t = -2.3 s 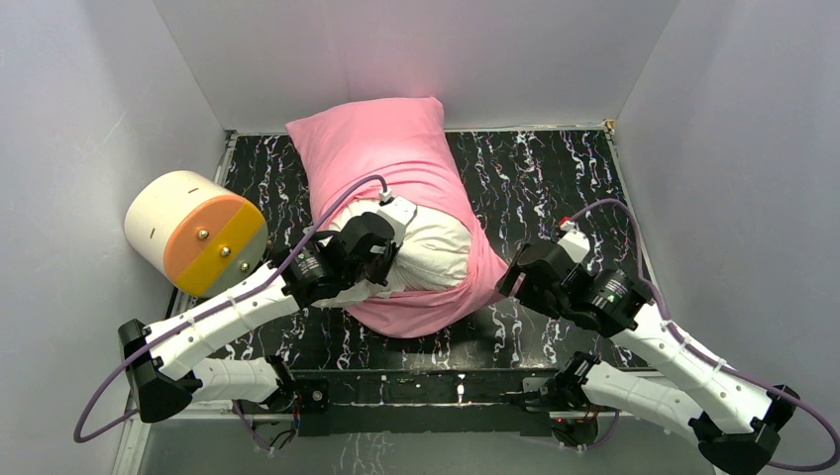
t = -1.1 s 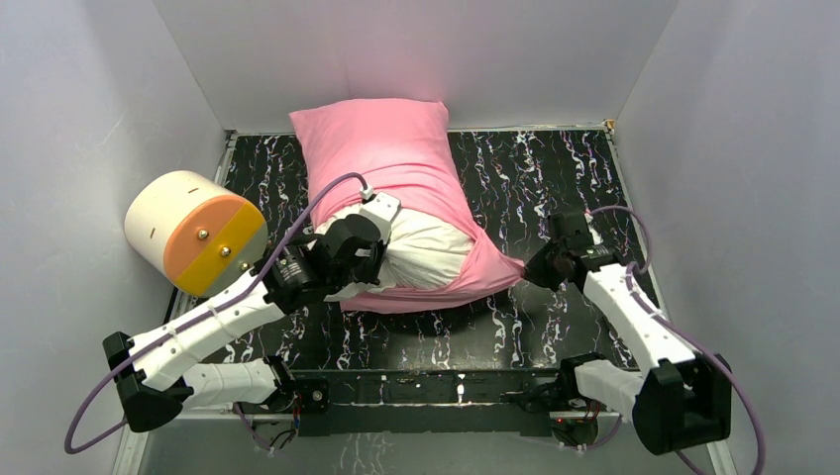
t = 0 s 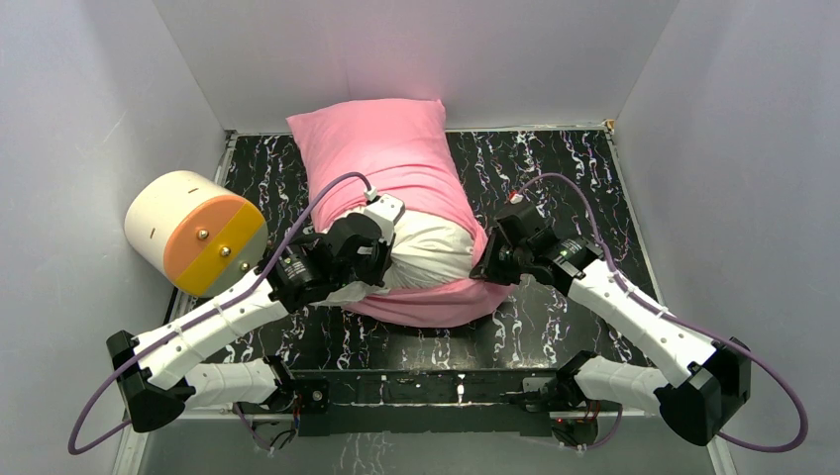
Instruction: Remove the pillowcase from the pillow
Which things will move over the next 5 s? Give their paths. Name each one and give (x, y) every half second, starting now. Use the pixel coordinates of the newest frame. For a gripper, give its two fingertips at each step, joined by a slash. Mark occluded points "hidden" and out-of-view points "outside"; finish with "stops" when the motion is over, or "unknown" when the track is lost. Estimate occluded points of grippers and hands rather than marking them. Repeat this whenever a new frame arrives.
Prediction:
robot's left gripper: (386, 259)/(389, 260) (377, 254)/(380, 256) (376, 255)/(379, 256) (374, 249)/(377, 250) (395, 264)/(397, 265) (399, 263)/(401, 265) (375, 231)/(379, 233) (451, 265)/(470, 309) (444, 274)/(452, 306) (441, 264)/(443, 267) (431, 257)/(434, 261)
robot's right gripper: (474, 273)/(477, 274) (499, 275)/(499, 275) (491, 279)/(491, 279) (511, 298)/(511, 298) (484, 268)/(502, 279) (492, 289)/(492, 289) (508, 296)/(508, 296) (496, 294)/(496, 294) (495, 291)/(495, 291) (502, 289)/(502, 289) (484, 277)/(497, 289)

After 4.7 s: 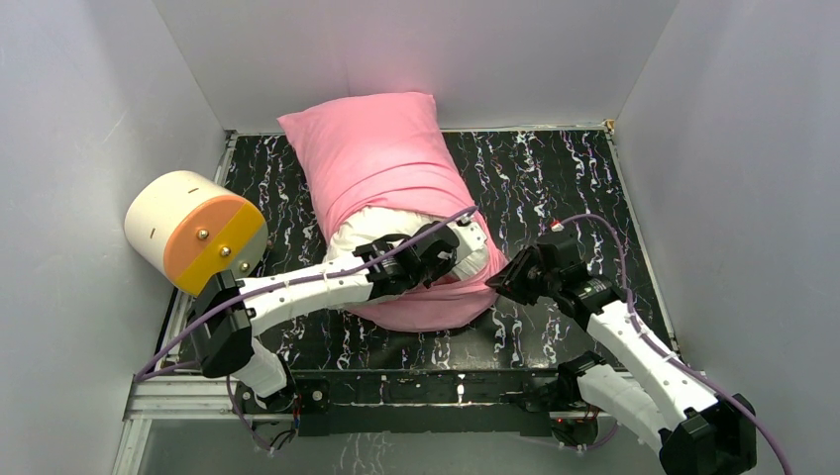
pink pillowcase: (389, 199) (389, 199) (389, 199) (390, 200) (394, 202) (396, 201) (389, 208) (387, 212) (385, 210) (371, 193) (362, 183)
white pillow: (389, 202) (389, 203) (389, 203) (389, 204) (391, 206) (388, 210) (384, 216) (383, 219) (381, 218) (383, 213) (390, 212)
robot's left gripper: (432, 257)/(434, 260) (435, 261)/(438, 264) (436, 261)/(439, 264) (436, 261)/(439, 264) (439, 256)/(442, 259) (416, 258)/(420, 261) (399, 277)/(402, 280) (397, 283)/(400, 286) (409, 283)/(412, 286) (415, 308)/(416, 310) (402, 277)/(426, 303)
robot's right gripper: (488, 281)/(494, 286) (470, 269)/(479, 283) (464, 278)/(468, 289) (458, 279)/(458, 279) (485, 300)/(485, 300) (493, 275)/(493, 275) (488, 263)/(510, 272) (471, 264)/(478, 266) (486, 221)/(486, 221) (485, 199)/(485, 199) (498, 211)/(525, 223)

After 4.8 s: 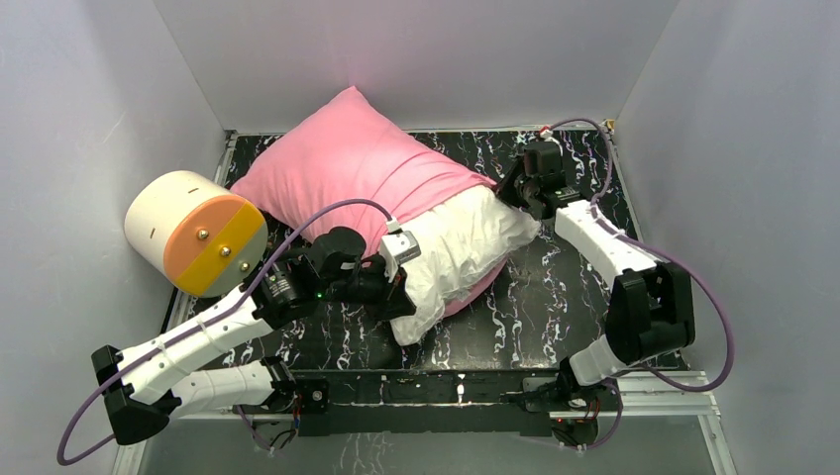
pink pillowcase: (361, 182) (362, 184) (362, 183) (367, 186) (377, 192) (378, 190) stops
white pillow: (390, 211) (390, 214) (390, 214) (395, 213) (408, 211) stops
robot's left gripper: (416, 309)/(417, 311) (391, 265)/(422, 291) (350, 256)/(391, 269) (342, 262)/(384, 272) (347, 263)/(389, 271) (395, 275)/(430, 283) (403, 283)/(432, 289) (408, 282)/(434, 288) (410, 286)/(440, 294) (426, 283)/(452, 294) (443, 296)/(457, 296)
robot's right gripper: (492, 190)/(493, 190) (501, 225)/(530, 240) (467, 289)/(483, 305) (440, 289)/(444, 292) (494, 282)/(497, 286) (481, 272)/(503, 289) (452, 299)/(472, 317) (488, 295)/(505, 317) (459, 296)/(460, 298) (465, 283)/(466, 284) (462, 283)/(463, 284)

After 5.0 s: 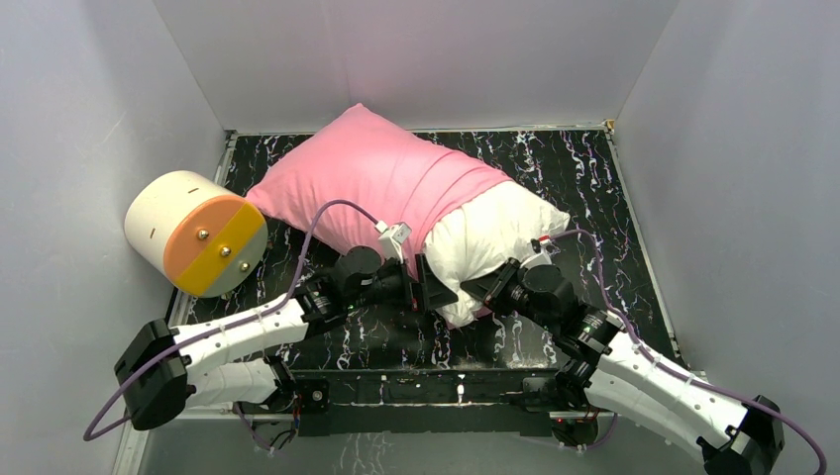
pink pillowcase: (375, 185) (375, 182) (375, 181) (375, 182) (383, 190) (389, 194) (395, 196) (400, 199) (404, 203) stops
white pillow: (408, 210) (409, 206) (409, 205) (409, 205) (417, 206) (422, 207) (426, 210) (430, 212) (432, 215) stops
robot's left gripper: (436, 296)/(458, 298) (459, 288)/(461, 288) (463, 284)/(464, 284) (464, 278)/(465, 278) (459, 277)/(467, 277) (405, 282)/(438, 286) (419, 273)/(443, 275) (412, 263)/(414, 263) (394, 252)/(396, 252) (389, 241)/(422, 246) (405, 246)/(412, 247)
robot's right gripper: (462, 283)/(463, 285) (465, 278)/(474, 287) (457, 277)/(467, 294) (469, 252)/(475, 273) (473, 251)/(474, 251) (486, 256)/(486, 256) (481, 259)/(481, 259) (499, 264)/(499, 264) (510, 266)/(510, 266) (499, 276)/(499, 276) (500, 276)/(500, 276)

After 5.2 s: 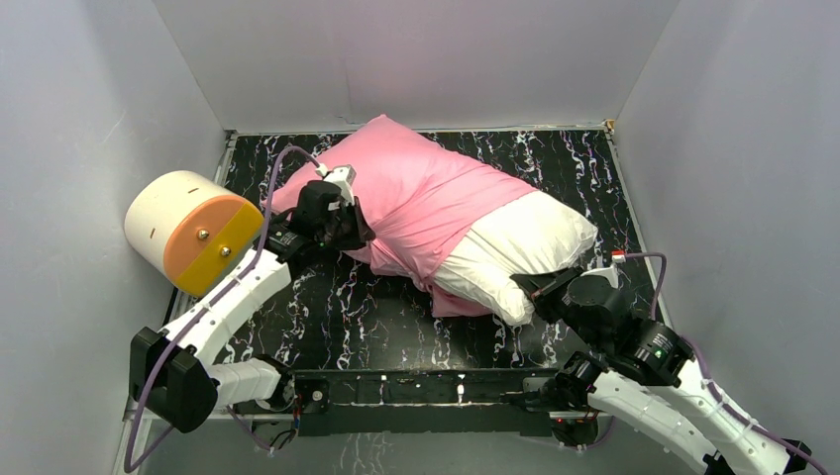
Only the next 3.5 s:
pink pillowcase: (406, 206) (408, 207) (407, 207) (402, 205) (396, 201) (393, 199) stops
white pillow: (437, 219) (438, 219) (438, 219) (434, 219) (430, 218) (428, 218) (422, 228) (415, 238)
robot's left gripper: (369, 233)/(371, 233) (332, 234)/(369, 229) (393, 251)/(427, 262) (417, 262)/(448, 274) (391, 249)/(393, 249) (386, 259)/(388, 259) (370, 287)/(372, 287) (357, 225)/(387, 229)
robot's right gripper: (516, 278)/(516, 278) (516, 280)/(516, 280) (515, 279)/(515, 279) (517, 278)/(517, 278) (515, 276)/(515, 276) (509, 274)/(514, 280) (479, 225)/(500, 232) (449, 282)/(454, 284)

